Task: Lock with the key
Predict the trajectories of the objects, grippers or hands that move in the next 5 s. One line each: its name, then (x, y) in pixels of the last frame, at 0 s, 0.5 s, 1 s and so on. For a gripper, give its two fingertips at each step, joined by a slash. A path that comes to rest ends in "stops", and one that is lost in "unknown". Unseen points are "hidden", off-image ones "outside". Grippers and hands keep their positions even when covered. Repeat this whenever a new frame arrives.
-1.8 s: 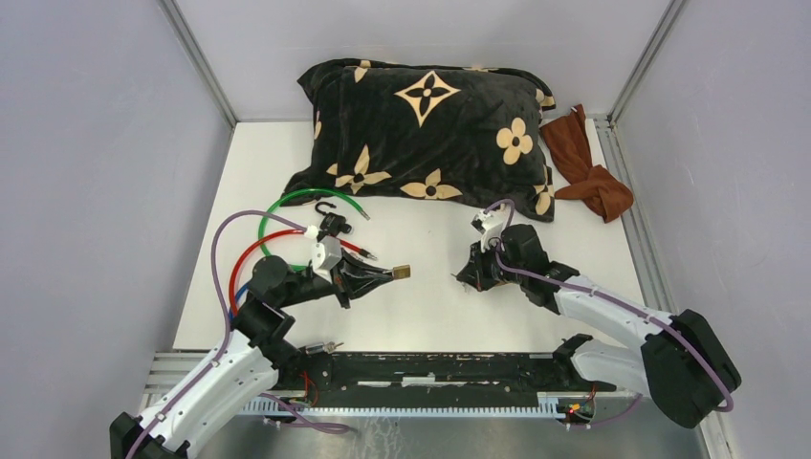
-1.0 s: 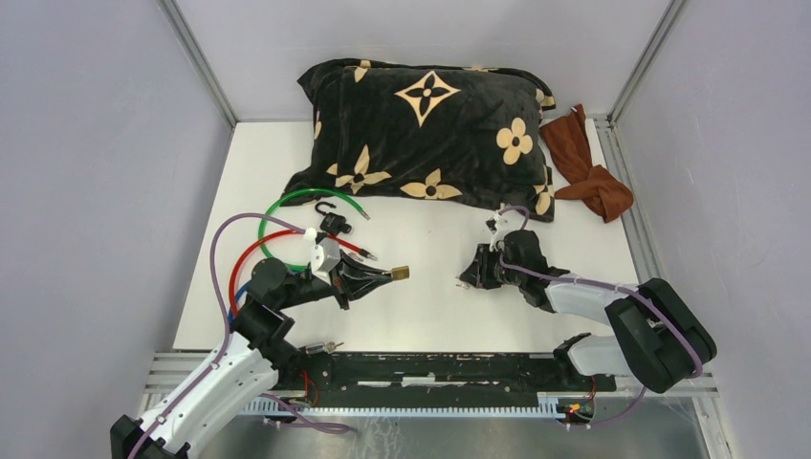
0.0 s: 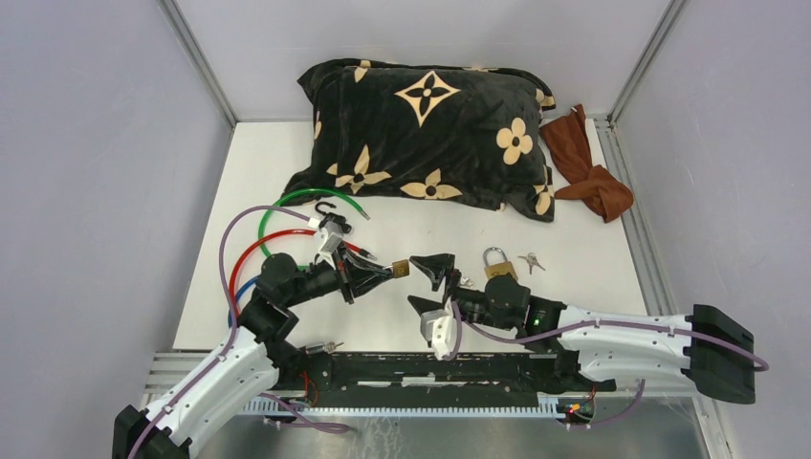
small brass padlock: (397, 269) (397, 269) (397, 269) hidden hidden hidden (449, 292) stops
blue cable lock: (285, 307) (285, 307) (285, 307) (285, 307) (285, 307) (285, 307) (285, 307) (285, 307) (291, 308) (313, 308) (334, 308)
blue cable lock's silver keys: (333, 346) (333, 346) (333, 346) (333, 346) (333, 346) (333, 346) (333, 346) (333, 346) (333, 346) (332, 353) (333, 363)
robot's left gripper: (392, 272)/(392, 272) (392, 272)/(392, 272) (388, 263)/(395, 278) (346, 231)/(369, 246) (334, 231)/(358, 241) (331, 231)/(355, 240) (325, 229)/(350, 238) (243, 212)/(275, 207) (234, 212)/(268, 206) (291, 215)/(325, 232) (333, 271)/(340, 304)
robot's right gripper: (408, 296)/(410, 259) (396, 278)/(397, 252) (397, 271)/(399, 257) (429, 276)/(439, 266) (442, 293)/(453, 286) (443, 295)/(460, 285) (391, 284)/(407, 266) (331, 291)/(340, 274) (337, 285)/(337, 284) (377, 279)/(377, 279) (405, 291)/(405, 291)

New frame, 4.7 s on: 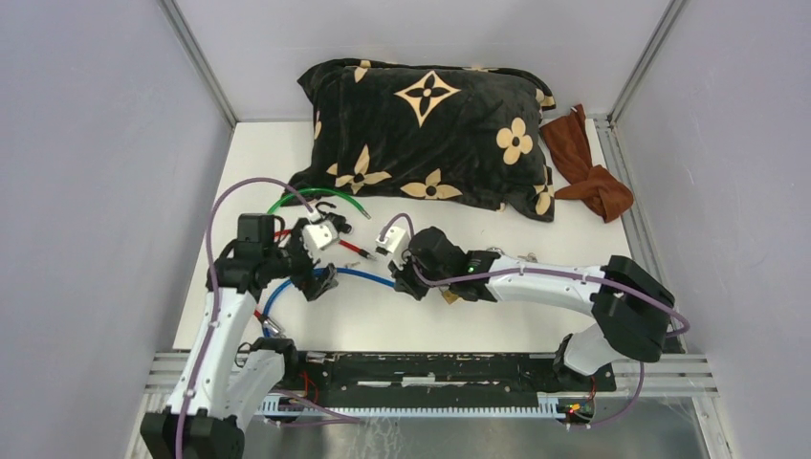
blue cable lock: (328, 307) (338, 308) (338, 308) (338, 312) (339, 313) (346, 308) (361, 291) (384, 254) (403, 212) (407, 192) (400, 207)
blue cable lock's silver keys: (331, 359) (335, 366) (336, 366) (336, 374) (336, 377) (333, 383) (338, 379) (368, 334) (391, 272) (386, 247) (381, 283)
robot's left gripper: (320, 251)/(337, 281) (338, 257)/(345, 290) (346, 271)/(346, 272) (352, 272)/(351, 272) (351, 270)/(351, 270) (355, 253)/(353, 283) (351, 230)/(366, 270) (352, 235)/(368, 279) (347, 241)/(367, 277) (351, 241)/(374, 263) (355, 242)/(373, 260)
robot's right gripper: (397, 284)/(397, 284) (406, 293)/(406, 293) (406, 295)/(406, 294) (372, 297)/(378, 279) (377, 302)/(380, 296) (385, 295)/(385, 295) (410, 249)/(411, 248) (425, 224)/(426, 223) (446, 189)/(446, 188) (450, 173)/(451, 172) (455, 173)/(456, 171)

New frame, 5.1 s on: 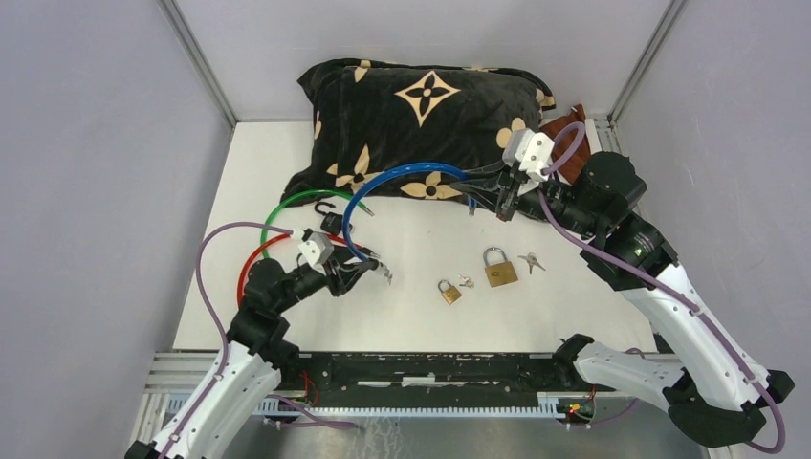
blue cable lock: (403, 208) (382, 197) (319, 205) (292, 207) (285, 205) (285, 205) (284, 205) (280, 201) (271, 209) (257, 230) (244, 240)
blue cable lock's silver keys: (385, 273) (397, 261) (374, 246) (367, 240) (365, 238) (364, 239) (362, 240) (360, 244) (350, 266) (338, 284) (334, 286)
robot's left gripper: (363, 250)/(372, 261) (367, 249)/(367, 249) (313, 237)/(313, 237) (305, 240)/(305, 240) (304, 239)/(304, 239) (304, 239)/(304, 239) (304, 239)/(304, 239) (298, 233)/(298, 233) (299, 227)/(299, 227) (293, 229)/(293, 230) (274, 242)/(274, 243)
robot's right gripper: (456, 175)/(457, 173) (442, 170)/(442, 168) (368, 186)/(369, 185) (346, 188)/(346, 186) (339, 192)/(340, 190) (340, 191)/(340, 190) (339, 191)/(340, 189) (329, 197)/(329, 195) (314, 210)/(315, 209) (323, 206)/(323, 205) (306, 232)/(306, 230)

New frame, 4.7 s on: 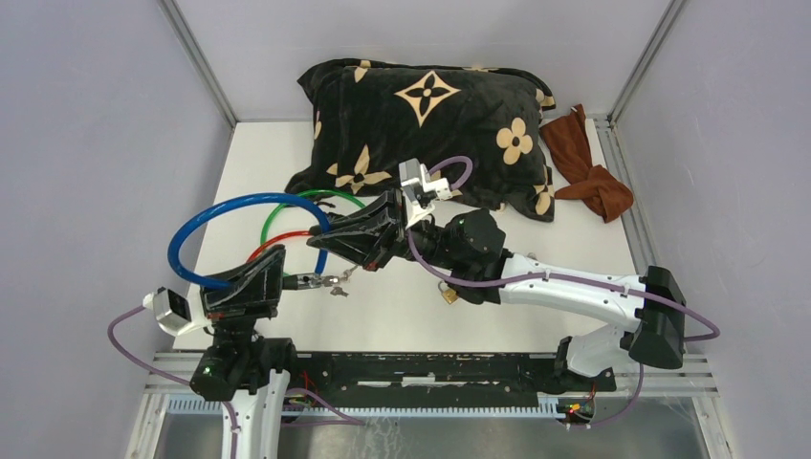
blue cable lock: (248, 241) (240, 240) (239, 239) (239, 238) (238, 236) (236, 240) (235, 241) (234, 246) stops
robot's right gripper: (311, 229)/(311, 228) (300, 231)/(300, 229) (302, 224)/(302, 223) (297, 228)/(297, 226) (297, 231)/(298, 228) (298, 242)/(298, 234) (296, 257)/(297, 246) (300, 273)/(302, 237) (305, 248)/(305, 248) (301, 256)/(302, 243) (324, 285)/(321, 252)

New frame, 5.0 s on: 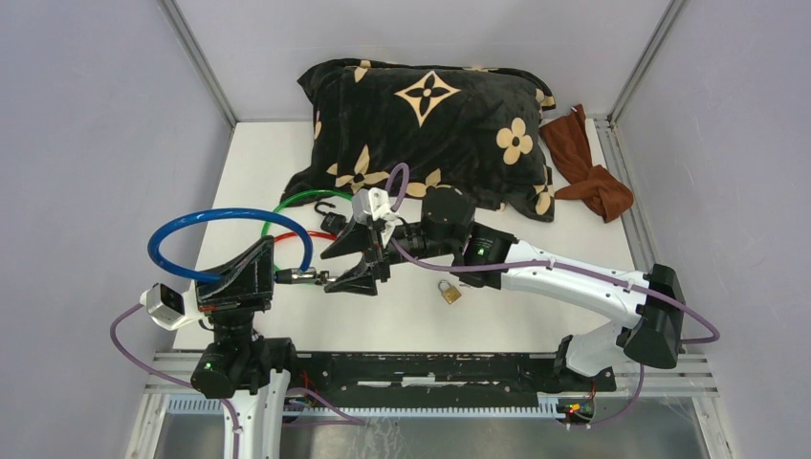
blue cable lock: (231, 246) (231, 246) (231, 247) (230, 224) (232, 221) (234, 219) (230, 210) (279, 222) (331, 234) (384, 234) (428, 210)
blue cable lock's silver keys: (326, 279) (324, 278) (322, 278) (321, 268) (324, 263) (332, 260) (371, 251) (395, 244) (422, 235) (472, 219) (494, 219)
robot's left gripper: (266, 234)/(266, 235) (266, 234)/(266, 235) (266, 234)/(266, 235) (263, 222)/(263, 223) (268, 214)/(268, 214) (271, 214)/(271, 215) (261, 212)/(261, 212) (292, 218)/(293, 218) (307, 234)/(308, 235) (375, 239)/(376, 240) (407, 202)/(408, 202)
robot's right gripper: (325, 286)/(322, 255) (322, 288)/(319, 265) (320, 280)/(319, 275) (316, 269)/(316, 268) (321, 256)/(321, 256) (327, 256)/(327, 256) (375, 248)/(375, 248) (398, 238)/(398, 238) (425, 232)/(425, 232) (474, 220)/(474, 220) (502, 220)/(502, 220)

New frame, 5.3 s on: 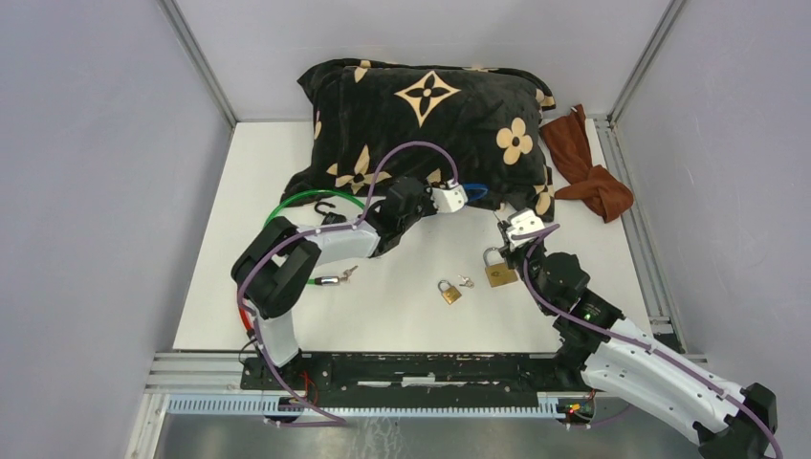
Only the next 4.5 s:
blue cable lock: (446, 202) (442, 215) (437, 228) (433, 238) stops
blue cable lock's silver keys: (499, 219) (483, 223) (467, 227) (452, 232) (441, 241) hidden hidden hidden hidden hidden
red cable lock: (297, 271) (297, 271) (297, 271) (297, 271) (297, 271) (297, 271) (297, 271) (303, 270) (310, 270) (319, 276)
robot's left gripper: (425, 185)/(425, 186) (420, 216)/(418, 242) (419, 233)/(412, 268) (393, 252)/(395, 290) (357, 250)/(372, 285) (333, 224)/(360, 249) (284, 202)/(320, 208) (279, 207)/(316, 211) (290, 233)/(315, 259) (303, 236)/(317, 267)
robot's right gripper: (501, 221)/(501, 221) (492, 225)/(493, 225) (476, 223)/(476, 223) (444, 222)/(444, 222) (441, 236)/(444, 235) (415, 229)/(431, 215) (357, 256)/(367, 237) (363, 248)/(364, 247) (375, 240)/(375, 240) (389, 253)/(389, 253)

